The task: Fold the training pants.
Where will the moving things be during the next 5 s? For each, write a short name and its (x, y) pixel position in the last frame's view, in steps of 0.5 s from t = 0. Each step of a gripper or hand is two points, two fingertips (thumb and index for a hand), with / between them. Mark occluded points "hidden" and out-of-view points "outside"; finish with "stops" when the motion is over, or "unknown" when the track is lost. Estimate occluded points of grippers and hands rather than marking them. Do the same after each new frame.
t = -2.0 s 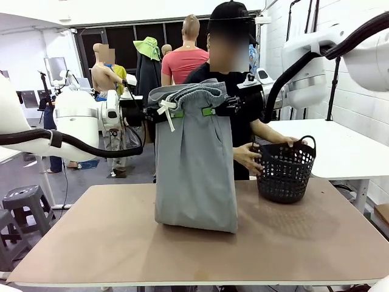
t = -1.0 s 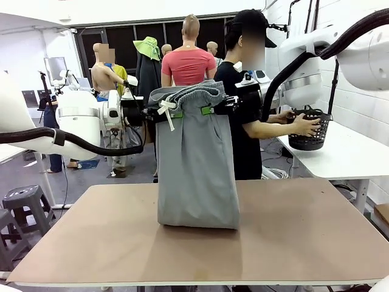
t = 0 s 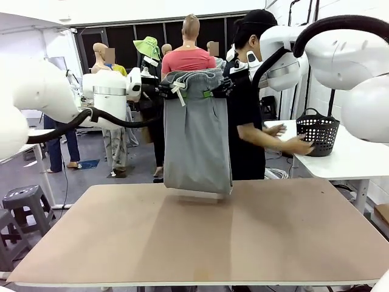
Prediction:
grey training pants: (197, 133) (200, 137) (201, 139) (201, 146) (201, 153) (201, 160) (201, 166) (201, 172) (200, 184) (200, 193) (201, 194)
left gripper: (186, 95)/(185, 93) (190, 100)/(190, 99) (191, 102)/(191, 100) (191, 112)/(191, 110) (191, 122)/(191, 120) (191, 132)/(191, 130) (191, 140)/(190, 138) (190, 148)/(190, 147) (189, 166)/(188, 165) (187, 180)/(187, 181) (189, 181)/(188, 181)
right gripper: (204, 94)/(204, 92) (206, 100)/(207, 99) (205, 102)/(206, 100) (205, 111)/(205, 110) (204, 121)/(205, 119) (204, 131)/(204, 129) (204, 139)/(205, 138) (205, 148)/(206, 146) (206, 164)/(207, 164) (206, 177)/(207, 177) (207, 178)/(208, 179)
hand on the left: (305, 135)/(314, 142) (272, 171)/(277, 178) (273, 172)/(278, 178) (263, 176)/(266, 182) (252, 180)/(253, 186) (244, 182)/(243, 190) outside outside outside outside outside

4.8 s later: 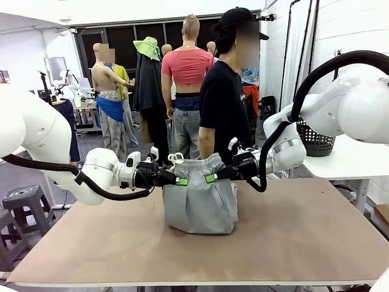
left gripper: (188, 182)/(187, 183) (191, 178)/(190, 179) (193, 176)/(192, 178) (194, 179)/(194, 181) (195, 179)/(194, 181) (198, 179)/(197, 181) (198, 181)/(197, 183) (198, 183)/(197, 185) (197, 183)/(196, 187) (188, 179)/(185, 192) (175, 172)/(172, 190)
right gripper: (206, 179)/(207, 180) (209, 175)/(209, 177) (210, 176)/(211, 178) (210, 180)/(211, 182) (211, 180)/(211, 182) (212, 180)/(213, 182) (212, 182)/(213, 184) (212, 184)/(212, 186) (213, 183)/(214, 187) (219, 179)/(223, 192) (227, 175)/(232, 190)

